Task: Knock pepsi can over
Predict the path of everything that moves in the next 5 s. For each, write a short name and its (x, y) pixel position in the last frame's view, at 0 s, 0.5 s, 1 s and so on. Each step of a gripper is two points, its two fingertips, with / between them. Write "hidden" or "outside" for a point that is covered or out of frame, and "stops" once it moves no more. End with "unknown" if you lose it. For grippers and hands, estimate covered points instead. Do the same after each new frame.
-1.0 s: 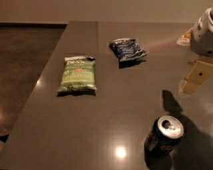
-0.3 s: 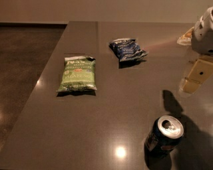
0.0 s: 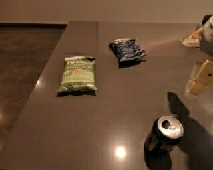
blue pepsi can: (164, 137) (164, 137) (164, 137) (164, 137) (164, 137) (164, 137) (164, 137) (163, 134) (162, 127) (162, 112) (161, 94)
robot gripper: (183, 43)/(190, 97) (192, 54)/(203, 111) (189, 67)/(205, 137) (174, 76)/(194, 150) (158, 88)/(182, 165) (153, 94)/(177, 169) (152, 96)/(174, 169) (150, 104)/(165, 158) (150, 110)/(159, 142) (152, 96)/(157, 121) (151, 79)/(154, 101)

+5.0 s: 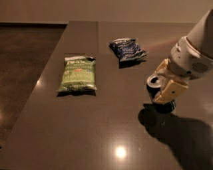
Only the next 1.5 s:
blue pepsi can: (161, 94) (160, 88) (147, 91) (134, 95)
robot gripper: (151, 79)/(154, 101) (150, 74)/(154, 96) (148, 68)/(155, 102) (146, 64)/(156, 109)

